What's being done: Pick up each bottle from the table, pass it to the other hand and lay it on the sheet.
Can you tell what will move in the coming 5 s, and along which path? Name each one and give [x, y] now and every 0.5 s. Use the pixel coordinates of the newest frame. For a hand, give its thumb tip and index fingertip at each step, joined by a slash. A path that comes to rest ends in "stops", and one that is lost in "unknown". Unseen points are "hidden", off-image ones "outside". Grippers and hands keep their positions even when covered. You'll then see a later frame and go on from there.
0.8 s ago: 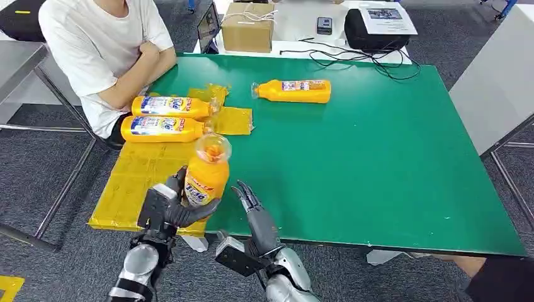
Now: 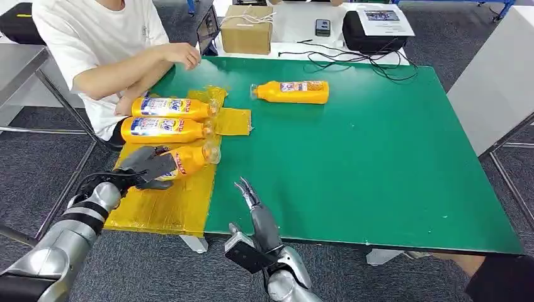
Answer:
orange detergent bottle: [174, 165] [173, 172] [173, 178] [173, 181] [174, 185] [174, 182] [168, 171] [159, 154] stops
orange detergent bottle: [292, 92] [292, 92] [297, 116] [305, 155] [313, 195] [313, 196] [313, 197] [313, 197] [312, 194] [310, 184] [315, 175]
left robot hand: [171, 184]/[165, 148] [168, 189]/[171, 152] [176, 185]/[179, 145] [191, 176]/[189, 130] [206, 166]/[199, 115] [157, 190]/[139, 150] [146, 199]/[122, 166] [161, 199]/[134, 169] [166, 198]/[139, 169] stops
right robot hand: [231, 225]/[235, 184] [230, 223]/[233, 182] [230, 223]/[233, 182] [230, 224]/[235, 182] [231, 224]/[237, 182] [259, 223]/[277, 175] [284, 220]/[307, 174] [309, 217]/[330, 175] [318, 212]/[336, 169] [314, 200]/[326, 162] [318, 191]/[326, 161]
human hand on the left: [193, 62]/[200, 61] [249, 75]/[260, 76] [278, 103]/[291, 105] [289, 140]/[302, 145] [300, 177]/[314, 184] [209, 174]/[220, 187] [159, 146]/[168, 159] [135, 101]/[146, 110] [115, 107]/[124, 119] [112, 111]/[120, 125] [113, 112]/[121, 125]
human hand on the right: [128, 110]/[119, 115] [128, 112]/[121, 118] [129, 112]/[122, 118] [129, 111]/[123, 117] [129, 110]/[124, 116] [129, 110]/[123, 117] [129, 108]/[121, 117] [128, 107]/[118, 117] [128, 111]/[117, 123] stops

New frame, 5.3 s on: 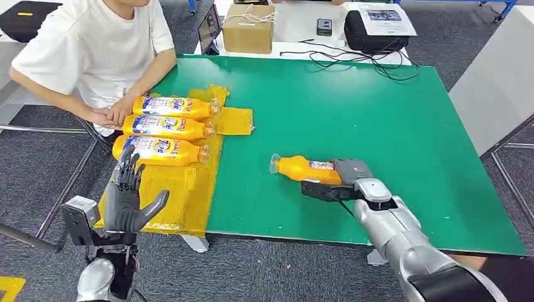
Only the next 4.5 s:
orange detergent bottle: [320, 172] [287, 169] [282, 150] [233, 179] [207, 194] [197, 198] [186, 202] [182, 193] [177, 182] [168, 172]
left robot hand: [167, 192]/[143, 165] [190, 208]/[172, 179] [213, 237]/[197, 197] [229, 241]/[209, 191] [234, 239]/[213, 187] [230, 233]/[211, 183] [226, 227]/[209, 180] [222, 214]/[205, 176] [214, 199]/[195, 170] [185, 186]/[163, 160]
right robot hand: [324, 187]/[330, 161] [302, 192]/[298, 160] [284, 178]/[296, 143] [238, 207]/[246, 166] [217, 224]/[221, 178] [210, 233]/[213, 182] [204, 241]/[204, 186] [197, 243]/[206, 184] [191, 244]/[208, 182] [192, 247]/[201, 189]

